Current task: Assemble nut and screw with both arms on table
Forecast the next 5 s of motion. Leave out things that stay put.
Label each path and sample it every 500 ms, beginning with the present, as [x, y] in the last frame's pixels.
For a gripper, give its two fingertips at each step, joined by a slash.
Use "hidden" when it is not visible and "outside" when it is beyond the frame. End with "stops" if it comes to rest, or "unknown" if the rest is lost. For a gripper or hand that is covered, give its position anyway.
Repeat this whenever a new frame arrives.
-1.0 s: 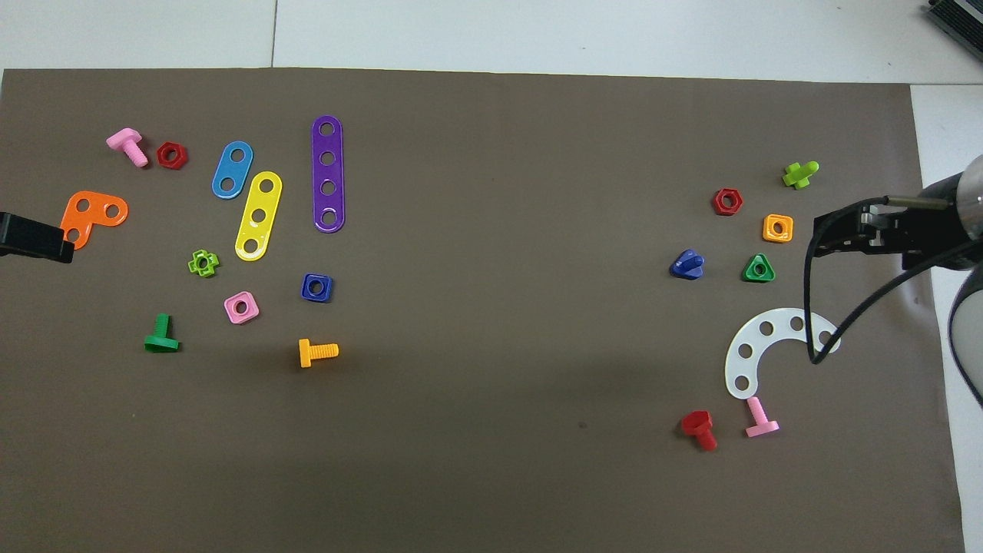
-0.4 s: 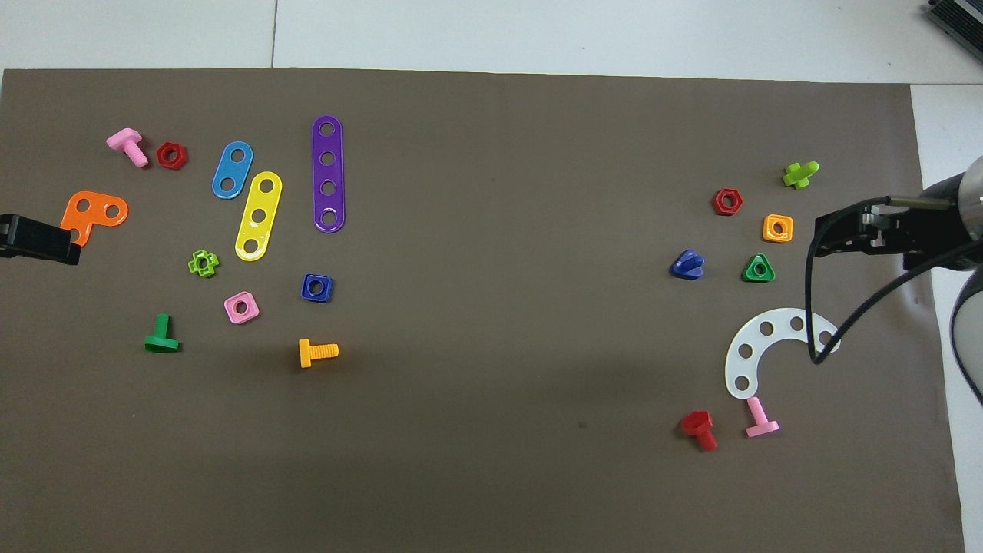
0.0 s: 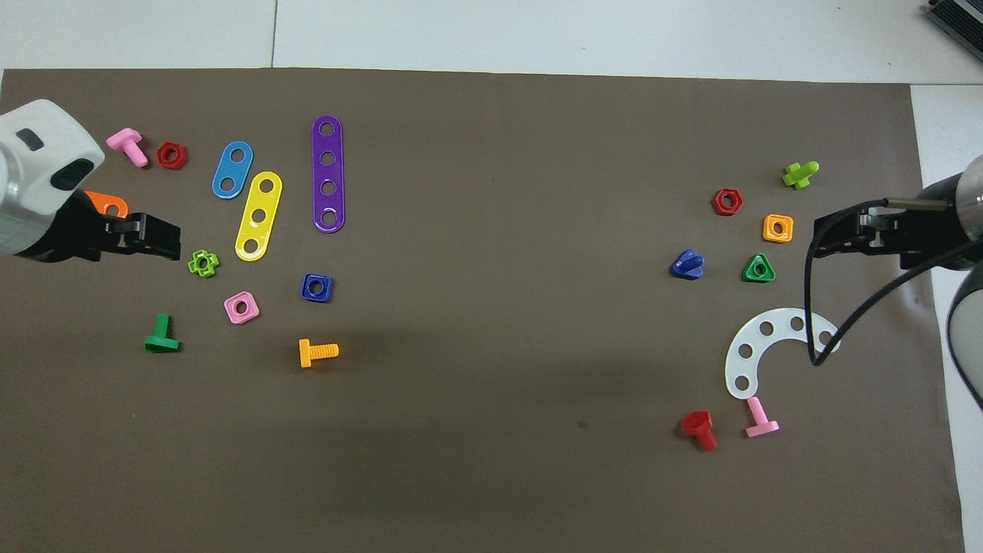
blue square nut: [316, 287] [316, 287] [316, 287] [316, 287] [316, 285] [308, 269] [280, 253] [256, 242] [275, 239] [369, 247] hidden
blue screw with triangular head: [688, 266] [688, 266] [688, 266] [688, 266] [686, 265] [666, 262] [597, 250] hidden hidden [488, 287] [488, 287]
robot's left gripper: [166, 248]/[90, 249] [269, 248]/[210, 252] [324, 274]/[272, 274] [334, 285]/[290, 281] [325, 288]/[300, 285] [320, 268]/[293, 265] [292, 251]/[264, 249] [272, 241]/[242, 241] [292, 234]/[263, 236] [377, 238]/[348, 244] [485, 256]/[459, 265]
robot's right gripper: [904, 258]/[819, 247] [837, 237]/[769, 230] [763, 236]/[709, 232] [716, 250]/[674, 251] [704, 258]/[679, 259] [680, 253]/[669, 253] [586, 245]/[575, 243] [506, 258]/[495, 255] [503, 277]/[490, 274] [556, 258]/[501, 242] [730, 247]/[665, 231]

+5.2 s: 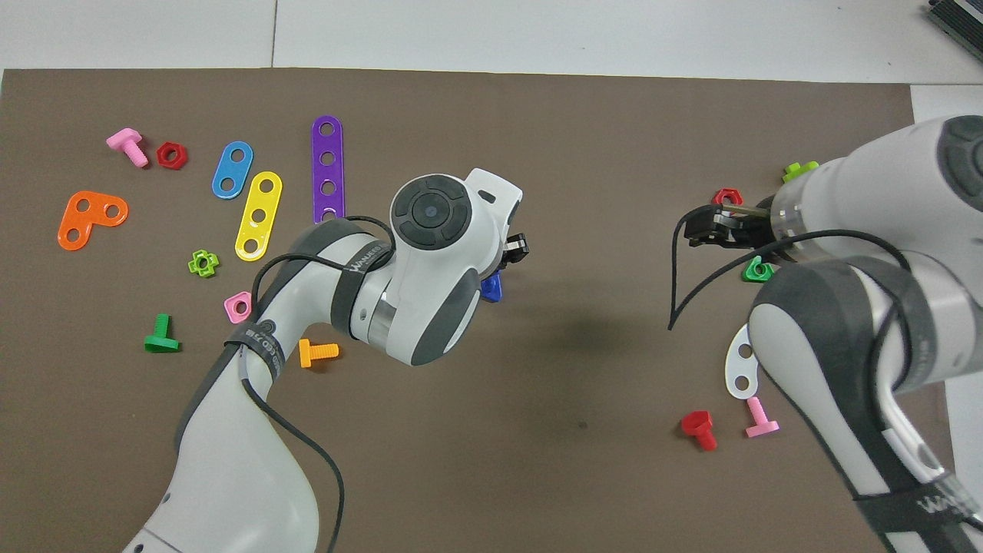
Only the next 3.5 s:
robot's left gripper: [502, 262]/[476, 270] [508, 275]/[482, 282] [506, 282]/[480, 288] [501, 294]/[476, 300] [511, 278]/[461, 291] [423, 209]/[365, 223] [209, 213]/[142, 211] [111, 234]/[31, 233]
robot's right gripper: [800, 254]/[732, 240] [878, 249]/[800, 237] [879, 245]/[798, 235] [872, 246]/[792, 238] [875, 246]/[794, 238] [881, 245]/[799, 238] [881, 252]/[799, 244] [888, 262]/[804, 255]

